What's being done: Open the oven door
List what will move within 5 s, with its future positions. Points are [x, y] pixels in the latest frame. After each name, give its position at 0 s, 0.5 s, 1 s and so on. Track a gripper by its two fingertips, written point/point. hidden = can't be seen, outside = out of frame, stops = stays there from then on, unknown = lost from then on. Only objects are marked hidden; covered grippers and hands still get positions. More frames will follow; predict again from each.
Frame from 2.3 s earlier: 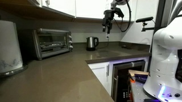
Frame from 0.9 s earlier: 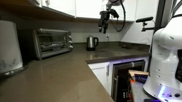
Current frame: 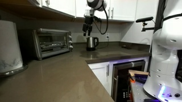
gripper: [89, 36]/[85, 36] [80, 36]/[75, 37] [79, 37]/[73, 37] [73, 39]/[66, 41] [72, 35]/[65, 37] [67, 32]/[63, 33] [65, 31]/[63, 31] [63, 28]/[63, 28] [60, 27]/[60, 27] [58, 30]/[58, 30] [58, 30]/[58, 30]

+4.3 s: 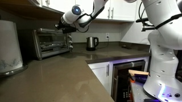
toaster oven glass door: [54, 42] [55, 42] [56, 42] [59, 43] [58, 42] [54, 42] stops
gripper: [58, 29]/[58, 29] [58, 30]/[58, 30] [61, 33]/[61, 33] [64, 36]/[64, 36] [67, 33]/[67, 33] [68, 31]/[68, 31] [67, 28]/[67, 28] [65, 27]/[65, 27] [64, 29]/[64, 29] [62, 30]/[62, 30] [60, 31]/[60, 31]

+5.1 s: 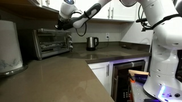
toaster oven glass door: [54, 42] [55, 42] [55, 42] [55, 42] [56, 42] [56, 42] [56, 42] [56, 42] [57, 42] [58, 42] [58, 43]
gripper: [60, 31]/[60, 31] [59, 31]/[59, 31] [60, 32]/[60, 32] [60, 32]/[60, 32] [61, 32]/[61, 33] [62, 32]/[62, 32] [62, 31]/[62, 31] [62, 32]/[62, 32] [62, 33]/[62, 33] [63, 34]/[63, 34] [64, 35]/[64, 35]

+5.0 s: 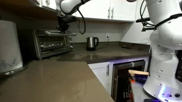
toaster oven glass door: [58, 43] [59, 43] [59, 43] [59, 43] [59, 43] [60, 44] [60, 44] [61, 45] [61, 45] stops
gripper: [64, 35]/[64, 35] [64, 35]/[64, 35] [65, 36]/[65, 36] [65, 36]/[65, 36] [66, 37]/[66, 37] [67, 37]/[67, 37] [68, 38]/[67, 38] [69, 38]/[69, 38] [69, 39]/[69, 39] [69, 40]/[69, 40] [70, 41]/[70, 41]

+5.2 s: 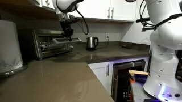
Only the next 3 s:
toaster oven glass door: [62, 46] [62, 46] [62, 47] [63, 48] [63, 49] [63, 50] [64, 51]
gripper: [71, 41]/[71, 41] [71, 42]/[71, 42] [70, 44]/[70, 44] [70, 46]/[70, 46] [69, 48]/[69, 48] [70, 50]/[70, 50] [71, 49]/[71, 49]

